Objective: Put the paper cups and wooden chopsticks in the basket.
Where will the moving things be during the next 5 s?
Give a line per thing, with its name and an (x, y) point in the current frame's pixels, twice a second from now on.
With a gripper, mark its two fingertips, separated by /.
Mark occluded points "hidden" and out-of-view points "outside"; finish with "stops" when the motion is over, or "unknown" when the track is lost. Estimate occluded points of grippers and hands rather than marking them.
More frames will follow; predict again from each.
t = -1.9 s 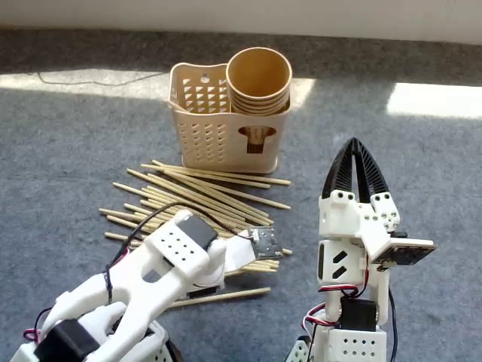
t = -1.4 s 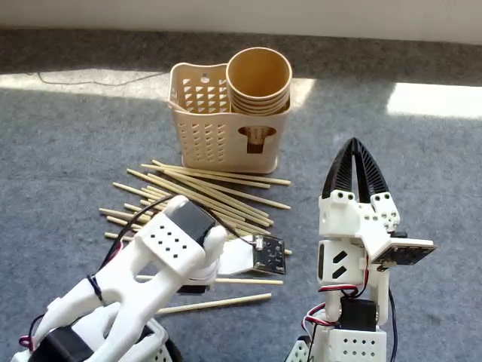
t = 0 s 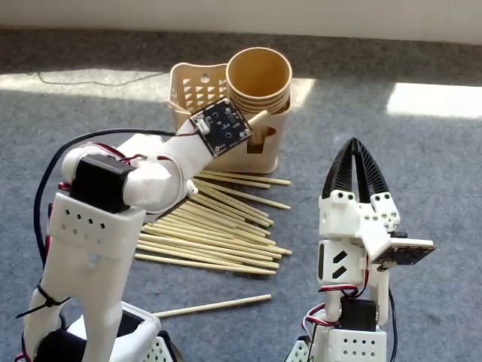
wooden chopstick: (182, 169) (183, 128) (185, 87) (185, 75) (186, 66) (188, 68) (192, 81) (201, 116) (203, 123) stops
left gripper: (175, 169)/(180, 174) (178, 129)/(183, 133) (180, 89)/(187, 92) (180, 73)/(189, 76) (181, 61)/(192, 64) (183, 64)/(195, 66) (182, 79)/(199, 80) (164, 119)/(188, 123) (179, 213)/(199, 227) (188, 279)/(201, 298) (191, 294)/(199, 314)
right gripper: (352, 139)/(356, 139) (352, 139)/(356, 139) (352, 139)/(356, 139) (352, 139)/(356, 139) (352, 139)/(356, 139) (352, 139)/(356, 139) (352, 139)/(356, 139) (352, 139)/(356, 139) (361, 139)/(366, 139) (367, 140)/(371, 140) (368, 140)/(372, 140)

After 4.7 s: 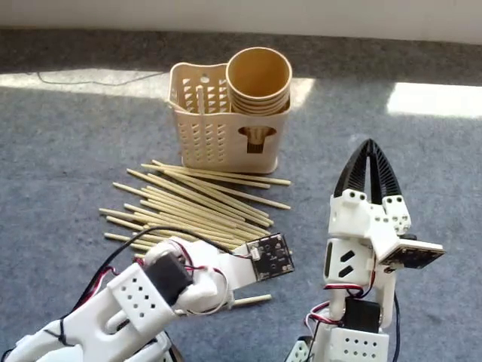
wooden chopstick: (200, 308) (200, 308) hidden hidden hidden (192, 285) (203, 224) (189, 149) (154, 88) (165, 47) (174, 84)
left gripper: (188, 294)/(198, 314) (193, 294)/(199, 314) (193, 298)/(196, 305) (192, 293)/(195, 299) (191, 287)/(194, 294) (190, 282)/(194, 288) (204, 217)/(211, 223) (186, 143)/(197, 146) (148, 79)/(159, 79) (150, 38)/(164, 36) (118, 67)/(145, 60)
right gripper: (368, 140)/(372, 140) (368, 140)/(372, 140) (368, 140)/(372, 140) (368, 140)/(372, 140) (368, 140)/(372, 140) (368, 140)/(372, 140) (368, 140)/(372, 140) (368, 140)/(372, 140) (368, 140)/(372, 140) (366, 141)/(370, 141) (357, 149)/(361, 149)

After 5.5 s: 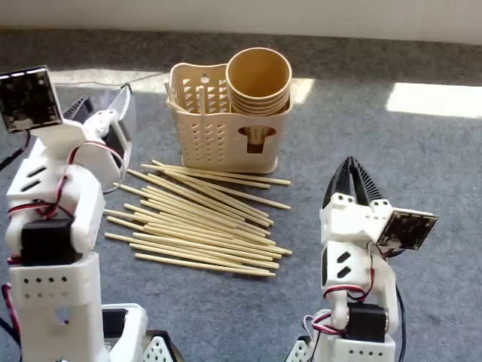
wooden chopstick: (205, 265) (205, 265) (205, 265) (205, 265) (205, 264) (205, 263) (206, 264) (212, 272) (218, 279) (220, 273) (212, 251)
left gripper: (87, 97)/(127, 84) (69, 146)/(101, 132) (53, 185)/(78, 171) (48, 186)/(73, 172) (48, 186)/(73, 172) (48, 186)/(73, 172) (48, 186)/(73, 172) (48, 186)/(73, 172) (48, 186)/(73, 172) (49, 187)/(74, 172) (52, 189)/(76, 175)
right gripper: (348, 157)/(352, 157) (282, 204)/(289, 197) (224, 247)/(233, 235) (205, 272)/(213, 257) (206, 275)/(213, 260) (205, 272)/(211, 259) (205, 270)/(210, 260) (208, 276)/(212, 267) (210, 281)/(213, 275) (212, 273)/(216, 268) (206, 250)/(212, 245)

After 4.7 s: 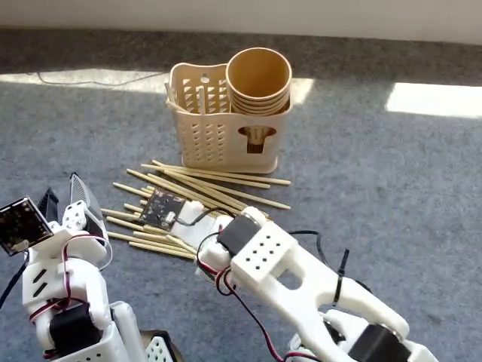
wooden chopstick: (203, 123) (203, 123) (203, 123) (203, 123) (203, 123) (203, 123) (197, 123) (188, 123) stops
wooden chopstick: (220, 268) (207, 240) (214, 137) (217, 94) (218, 66) (215, 77) (198, 114) (184, 106) (189, 102) (194, 99) (197, 97)
left gripper: (50, 187)/(74, 173) (53, 190)/(77, 176) (53, 190)/(77, 176) (53, 190)/(77, 176) (53, 190)/(77, 176) (53, 190)/(77, 176) (53, 190)/(77, 176) (70, 197)/(92, 187) (109, 216)/(129, 215) (148, 234)/(165, 244) (176, 243)/(189, 261)
right gripper: (212, 267)/(217, 262) (202, 238)/(209, 234) (207, 132)/(218, 128) (210, 88)/(221, 84) (213, 59)/(223, 56) (219, 50)/(227, 47) (232, 99)/(238, 96) (253, 152)/(257, 150) (281, 148)/(285, 147) (309, 145)/(313, 144) (325, 143)/(330, 143)

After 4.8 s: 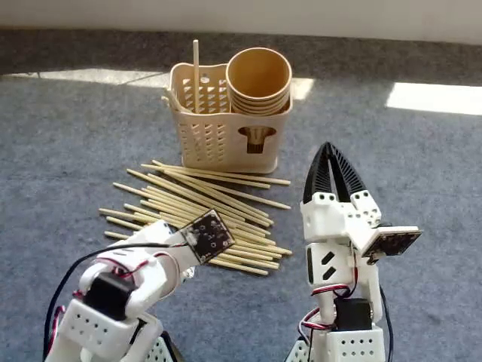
wooden chopstick: (198, 258) (198, 258) (199, 256) (187, 254) (182, 249) hidden (157, 145) (160, 92) (170, 32) (179, 32) (199, 80)
wooden chopstick: (207, 244) (207, 244) (208, 241) (209, 231) (210, 222) stops
left gripper: (172, 245)/(187, 261) (181, 240)/(192, 260) (189, 237)/(196, 257) (192, 241)/(196, 253) (190, 242)/(193, 249) (181, 223)/(184, 229) (163, 170)/(167, 175) (158, 82)/(167, 87) (166, 19)/(180, 22) (172, 22)/(187, 24) (166, 42)/(185, 46)

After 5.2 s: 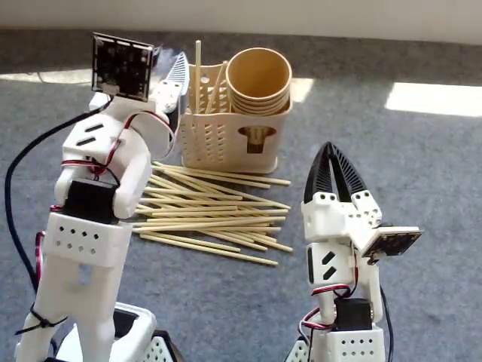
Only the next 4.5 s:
wooden chopstick: (211, 220) (211, 220) (211, 220) (211, 220) (211, 220) (209, 217) (206, 211) (202, 197) (193, 146) (183, 77)
left gripper: (160, 47)/(183, 52) (142, 109)/(169, 115) (167, 166)/(185, 181) (182, 194)/(195, 213) (190, 202)/(199, 222) (193, 206)/(200, 223) (194, 207)/(199, 217) (193, 198)/(197, 204) (185, 145)/(192, 150) (176, 72)/(188, 74)
right gripper: (325, 143)/(330, 143) (325, 143)/(330, 143) (333, 142)/(338, 142) stops

